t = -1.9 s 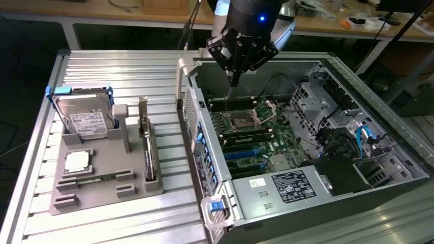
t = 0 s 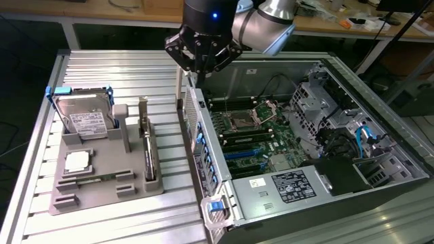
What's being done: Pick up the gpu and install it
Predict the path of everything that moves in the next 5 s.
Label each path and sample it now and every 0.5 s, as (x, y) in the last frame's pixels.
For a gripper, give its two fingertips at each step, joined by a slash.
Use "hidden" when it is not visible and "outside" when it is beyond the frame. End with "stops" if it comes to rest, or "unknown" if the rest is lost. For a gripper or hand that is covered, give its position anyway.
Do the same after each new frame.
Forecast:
gripper: (199, 85)/(199, 85) (191, 85)/(190, 85) (182, 86)/(181, 86) (172, 86)/(172, 86) (162, 86)/(162, 86) (151, 87)/(151, 87) (141, 88)/(141, 88) (133, 88)/(133, 88) (133, 88)/(133, 88) (134, 88)/(132, 88) (142, 88)/(124, 88)

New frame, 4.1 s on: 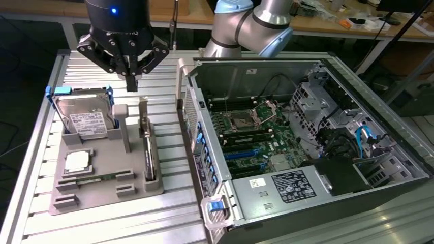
gripper: (133, 88)/(133, 88) (136, 88)/(130, 88) (142, 88)/(123, 88) (144, 88)/(120, 89) (143, 89)/(120, 90) (143, 92)/(120, 94) (143, 97)/(120, 99) (142, 102)/(120, 103) (143, 105)/(120, 107) (145, 111)/(122, 113) (148, 114)/(126, 116)

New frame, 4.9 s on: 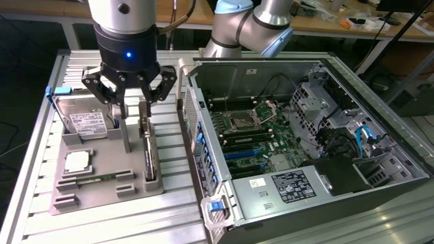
gripper: (148, 113)/(126, 115) (150, 118)/(129, 120) (153, 122)/(132, 123) (154, 125)/(133, 127) (155, 129)/(134, 131) (156, 132)/(136, 134) (156, 135)/(137, 137) (157, 138)/(137, 140) (157, 141)/(138, 143) (158, 144)/(139, 146) (158, 147)/(140, 149)

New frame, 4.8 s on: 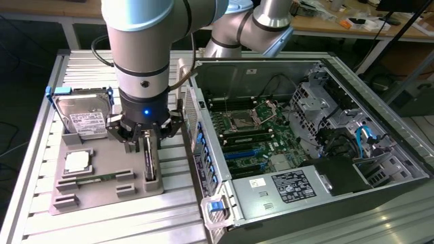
graphics card: (148, 143) (148, 143) (148, 143) (148, 144) (149, 144) (149, 144) (149, 143) (148, 142) (148, 138) (147, 133) (147, 128)
gripper: (158, 146)/(139, 148) (159, 148)/(140, 151) (159, 148)/(140, 151) (159, 148)/(140, 151) (154, 149)/(145, 151) (154, 150)/(146, 151) (154, 150)/(146, 151) (153, 147)/(145, 148) (153, 142)/(145, 143) (153, 137)/(144, 138) (152, 132)/(144, 133)

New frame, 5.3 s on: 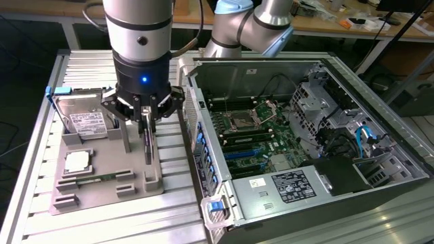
graphics card: (146, 125) (146, 121) (146, 116) (146, 110) (145, 106) (145, 101) (145, 97) (145, 94) (146, 92) (147, 90) (150, 89)
gripper: (152, 129)/(143, 130) (152, 123)/(142, 124) (151, 118)/(142, 119) (151, 112)/(141, 113) (151, 107)/(141, 108) (150, 101)/(140, 102) (150, 95)/(139, 96) (150, 90)/(139, 91) (150, 89)/(138, 89) (150, 89)/(139, 89) (156, 88)/(146, 89)

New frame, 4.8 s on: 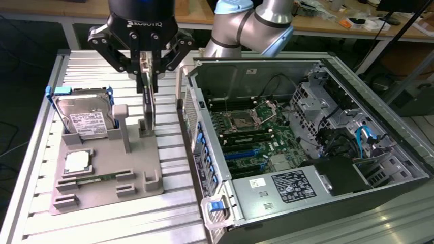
graphics card: (148, 89) (153, 89) (157, 88) (163, 87) (170, 87) (176, 86) (182, 85) (188, 85) (193, 85) (199, 85) (205, 85)
gripper: (153, 89)/(142, 89) (160, 88)/(149, 89) (162, 87)/(151, 87) (169, 86)/(158, 87) (174, 86)/(164, 86) (180, 85)/(169, 85) (185, 84)/(175, 85) (190, 84)/(180, 84) (196, 84)/(186, 84) (201, 84)/(191, 84) (206, 83)/(197, 84)

